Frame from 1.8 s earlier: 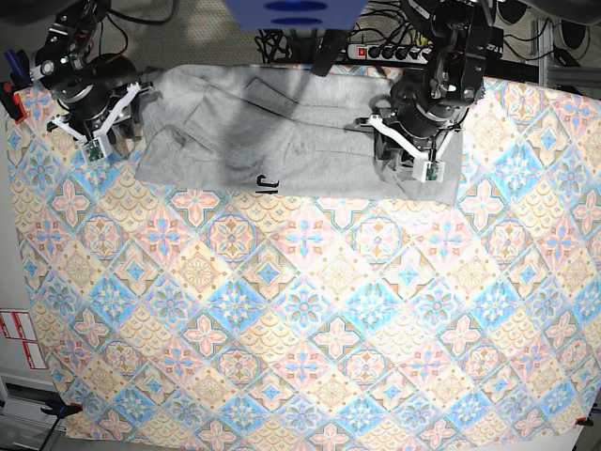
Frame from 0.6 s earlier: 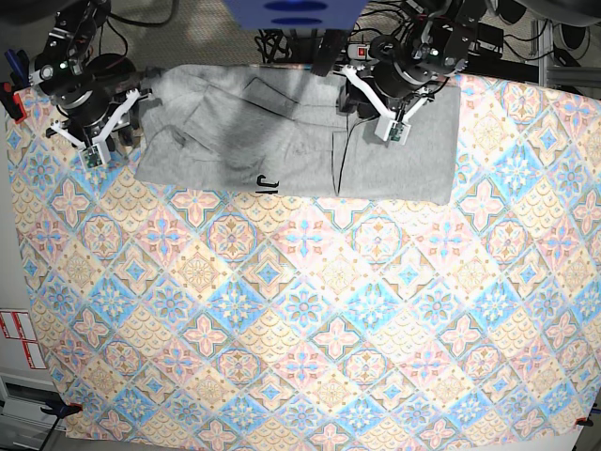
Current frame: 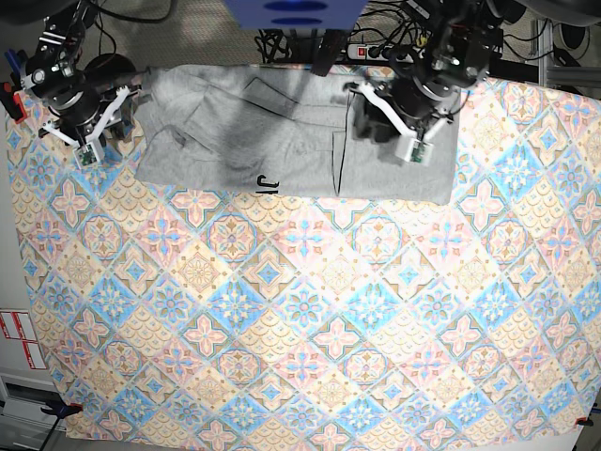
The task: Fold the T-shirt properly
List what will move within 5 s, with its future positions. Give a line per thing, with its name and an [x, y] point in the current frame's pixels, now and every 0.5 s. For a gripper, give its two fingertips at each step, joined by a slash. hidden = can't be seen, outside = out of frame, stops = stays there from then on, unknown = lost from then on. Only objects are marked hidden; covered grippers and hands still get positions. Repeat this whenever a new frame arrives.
grey T-shirt: [299, 133] [299, 133] [299, 133] [299, 133] [299, 133] [303, 137] [282, 153] [277, 166] [302, 163] [325, 156] [334, 150]
robot's left gripper: [372, 133]/[358, 128] [414, 147]/[413, 147] [414, 142]/[413, 142] [414, 142]/[413, 142] [414, 143]/[413, 142] [414, 143]/[413, 143] [419, 146]/[418, 145] [436, 152]/[435, 152] [449, 140]/[448, 140] [469, 131]/[468, 131] [470, 132]/[468, 132]
robot's right gripper: [119, 127]/[104, 132] [148, 113]/[123, 124] [179, 127]/[153, 135] [181, 124]/[156, 130] [188, 123]/[164, 130] [200, 116]/[195, 117] [154, 167]/[152, 167] [145, 186]/[142, 187] [254, 191]/[251, 194] [320, 163]/[319, 166] [329, 159]/[322, 176]

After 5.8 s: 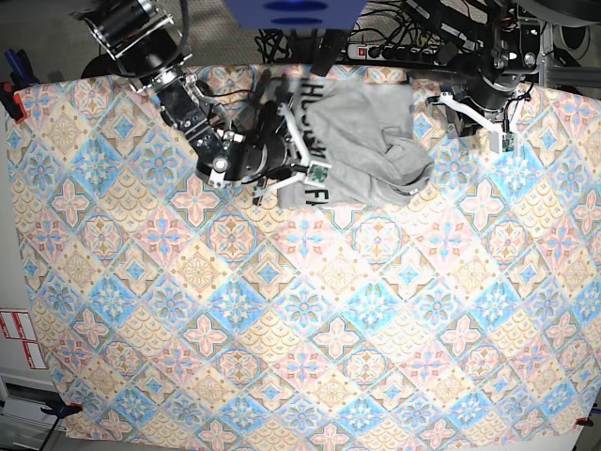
robot's left gripper: [456, 129]/[455, 129] [426, 119]/[425, 119] [458, 125]/[457, 125] [411, 105]/[410, 104] [321, 72]/[320, 72] [325, 96]/[323, 95] [429, 105]/[428, 105] [386, 89]/[385, 89] [348, 119]/[347, 119] [393, 112]/[392, 112] [434, 109]/[433, 108]
robot's right gripper: [292, 144]/[289, 150] [300, 146]/[298, 153] [323, 143]/[323, 150] [343, 142]/[343, 149] [312, 185]/[310, 192] [302, 186]/[301, 193] [305, 183]/[303, 190] [305, 182]/[303, 189] [303, 185]/[302, 192] [298, 191]/[296, 197] [325, 182]/[324, 188]

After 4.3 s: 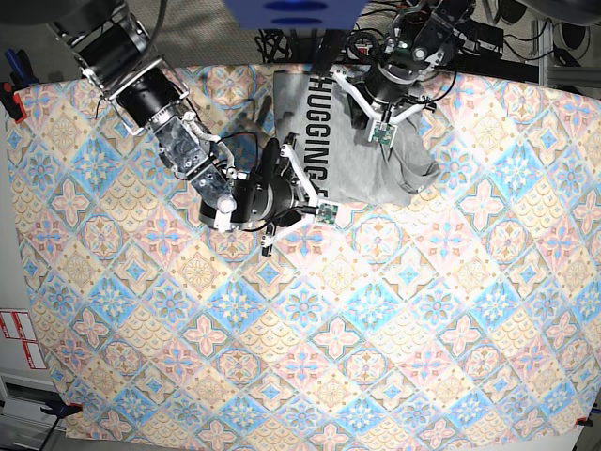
grey T-shirt: [351, 139] [358, 138] [358, 138] [358, 138] [346, 147] [336, 168] [331, 180] [326, 178] [315, 183] [311, 185] [298, 191]
robot's left gripper: [357, 119]/[356, 118] [439, 114]/[438, 113] [413, 105]/[412, 105] [389, 93]/[388, 92] [388, 121]/[387, 121] [373, 181]/[373, 180] [421, 165]/[420, 165] [371, 186]/[370, 186] [344, 209]/[343, 209] [460, 175]/[459, 175] [491, 142]/[490, 143]
robot's right gripper: [299, 190]/[298, 197] [301, 190]/[299, 196] [361, 183]/[360, 190] [349, 172]/[348, 178] [257, 206]/[254, 211] [247, 191]/[244, 196] [237, 183]/[234, 188] [231, 146]/[228, 151] [206, 175]/[202, 181] [302, 159]/[299, 165] [356, 152]/[354, 158]

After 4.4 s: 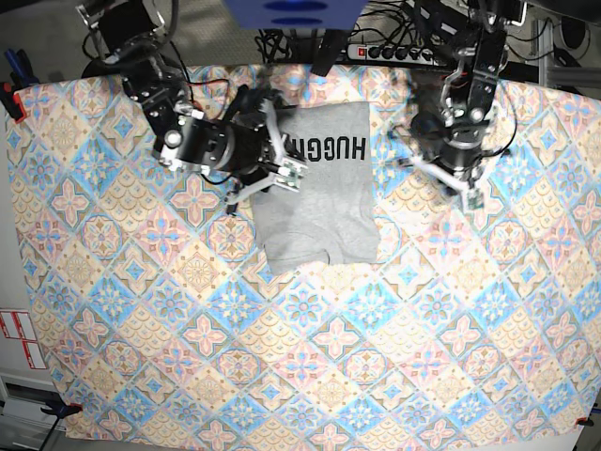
grey T-shirt: [314, 184] [301, 190] [288, 195] [265, 203] [205, 220] [183, 226] [177, 222] [183, 220] [192, 218] [199, 217] [198, 216]
robot's left gripper: [443, 190]/[442, 190] [492, 143]/[491, 143] [491, 146]/[490, 146] [490, 146]/[490, 146] [491, 146]/[490, 146] [479, 146]/[478, 147] [480, 147]/[479, 147] [469, 147]/[468, 147] stops
robot's right gripper: [286, 158]/[283, 164] [349, 152]/[346, 158] [366, 135]/[363, 140] [300, 166]/[297, 169] [232, 184]/[229, 186] [201, 190]/[198, 193] [184, 196]/[180, 199] [155, 200]/[151, 203] [208, 195]/[204, 197] [213, 206]/[209, 209] [248, 192]/[244, 194]

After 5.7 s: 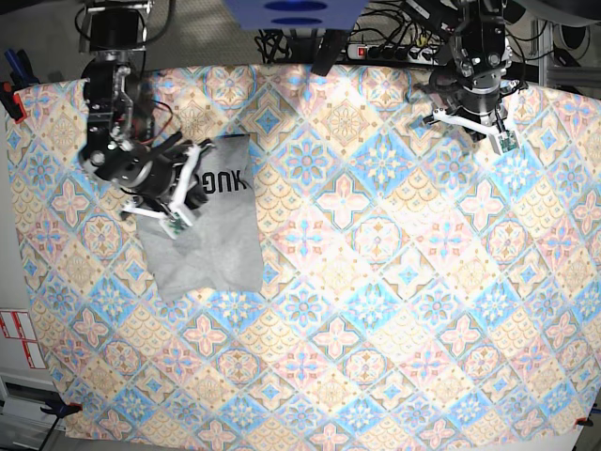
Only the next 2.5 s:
robot's left gripper: [470, 135]/[469, 135] [446, 67]/[445, 67] [437, 4]/[436, 3] [419, 3]/[418, 3] [409, 11]/[408, 11] [392, 25]/[392, 25]
robot's right gripper: [197, 191]/[193, 195] [109, 104]/[107, 105] [105, 1]/[103, 1] outside outside [226, 2]/[225, 1]

